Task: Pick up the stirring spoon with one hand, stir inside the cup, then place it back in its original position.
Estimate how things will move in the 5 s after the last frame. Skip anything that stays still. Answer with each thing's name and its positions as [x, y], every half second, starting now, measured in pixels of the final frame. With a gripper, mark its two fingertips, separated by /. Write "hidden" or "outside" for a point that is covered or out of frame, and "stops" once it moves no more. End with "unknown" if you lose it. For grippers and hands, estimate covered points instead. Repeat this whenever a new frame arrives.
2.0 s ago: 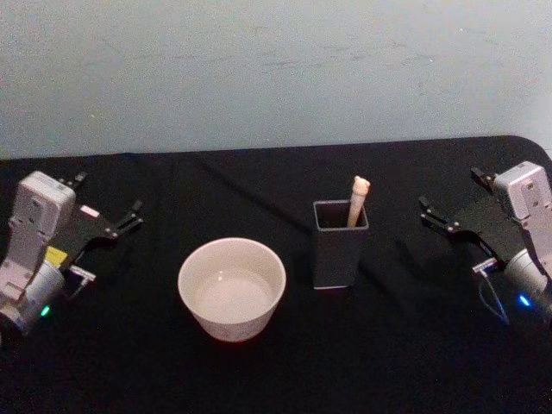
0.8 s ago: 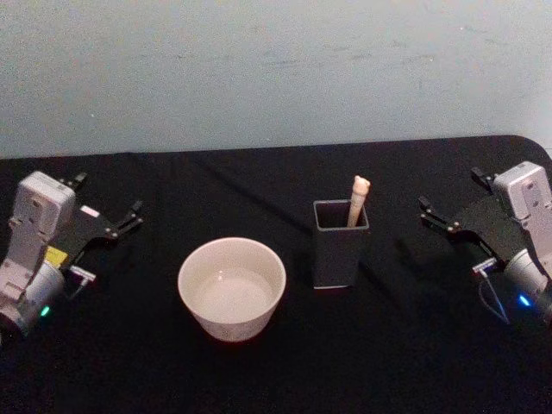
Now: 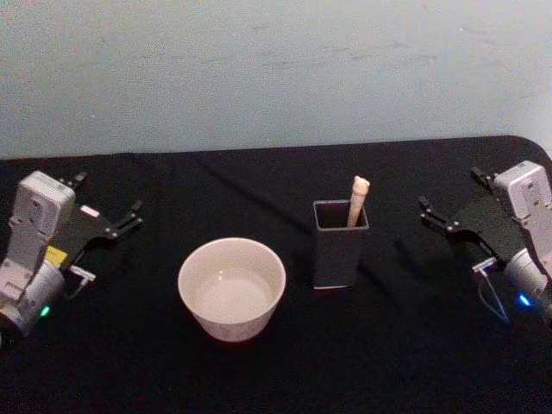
robot's right gripper: [426, 200]/[476, 172] [420, 203]/[468, 173] [395, 225]/[437, 191] [368, 222]/[407, 189] [346, 206]/[385, 175] [341, 202]/[379, 171] [340, 201]/[378, 171] [340, 201]/[378, 171] [342, 198]/[374, 172] [352, 191]/[366, 179] [355, 189]/[364, 182]

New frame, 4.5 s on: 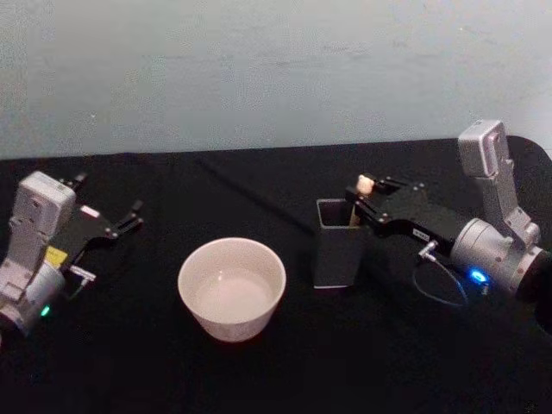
metal spoon with beige handle: [353, 225] [353, 225] [353, 224] [357, 214] [363, 191] [367, 170] [362, 140] [325, 146] [279, 185] [255, 225] [241, 254]
robot's right gripper: [352, 191]/[366, 179] [355, 189]/[364, 182] [353, 190]/[362, 183] [357, 176]/[366, 169] [366, 152]/[375, 146] [373, 131]/[383, 124] [374, 98]/[384, 92] [341, 94]/[350, 88] [274, 145]/[282, 137] [250, 188]/[257, 178] [237, 224]/[244, 213]

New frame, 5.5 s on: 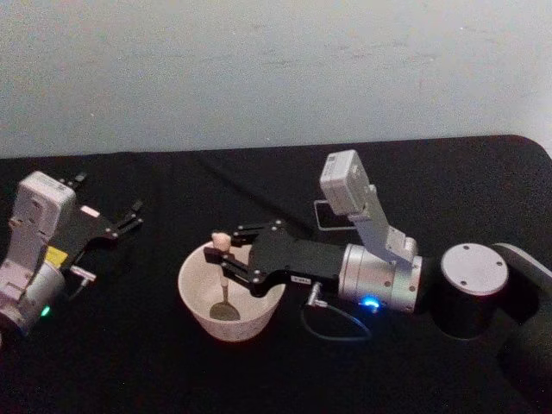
metal spoon with beige handle: [224, 277] [232, 259] [241, 242] [253, 250] [234, 270] [210, 258] [223, 235] [236, 249] [247, 273] [245, 261] [244, 250]
robot's right gripper: [211, 249]/[217, 237] [195, 235]/[202, 224] [218, 204]/[225, 194] [240, 209]/[247, 199] [225, 241]/[231, 229] [193, 226]/[200, 215] [203, 195]/[211, 186] [235, 208]/[242, 197] [237, 239]/[243, 227] [204, 242]/[211, 231] [209, 216]/[217, 206]

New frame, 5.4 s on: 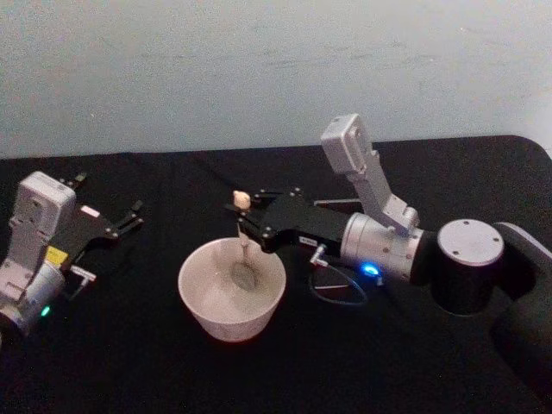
metal spoon with beige handle: [243, 241] [243, 264] [237, 275] [222, 266] [230, 247] [248, 248] [247, 262] [240, 265] [247, 246] [265, 204] [296, 167]
robot's right gripper: [232, 207]/[239, 197] [245, 229]/[252, 219] [223, 255]/[229, 244] [204, 244]/[211, 233] [213, 206]/[221, 197] [240, 211]/[247, 201] [235, 235]/[241, 224] [227, 231]/[234, 220] [238, 210]/[245, 200] [261, 165]/[269, 156] [297, 119]/[306, 112]

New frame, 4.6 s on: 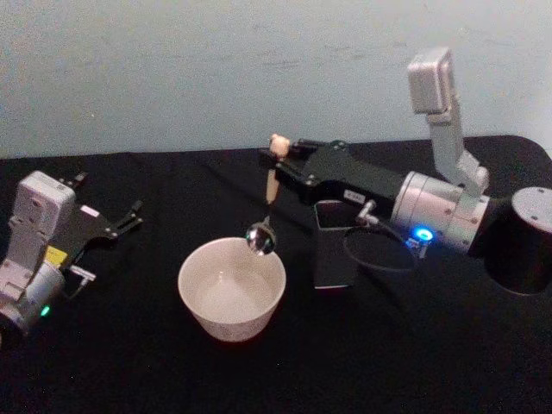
metal spoon with beige handle: [269, 195] [303, 160] [341, 149] [344, 166] [348, 182] [348, 200] [346, 211] [344, 220] [348, 217] stops
robot's right gripper: [268, 152]/[277, 144] [306, 114]/[315, 107] [347, 103]/[356, 97] [363, 113]/[371, 107] [357, 138]/[365, 131] [349, 162]/[357, 156] [344, 176]/[352, 170] [345, 183]/[353, 177] [350, 181]/[358, 175] stops

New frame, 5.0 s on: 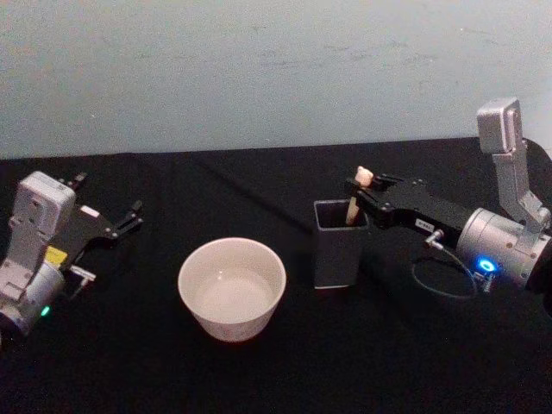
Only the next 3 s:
robot's right gripper: [352, 182]/[360, 177] [343, 186]/[365, 171] [340, 183]/[378, 159] [388, 118]/[439, 103] [405, 187]/[455, 169] [405, 196]/[456, 179] [405, 196]/[455, 178]

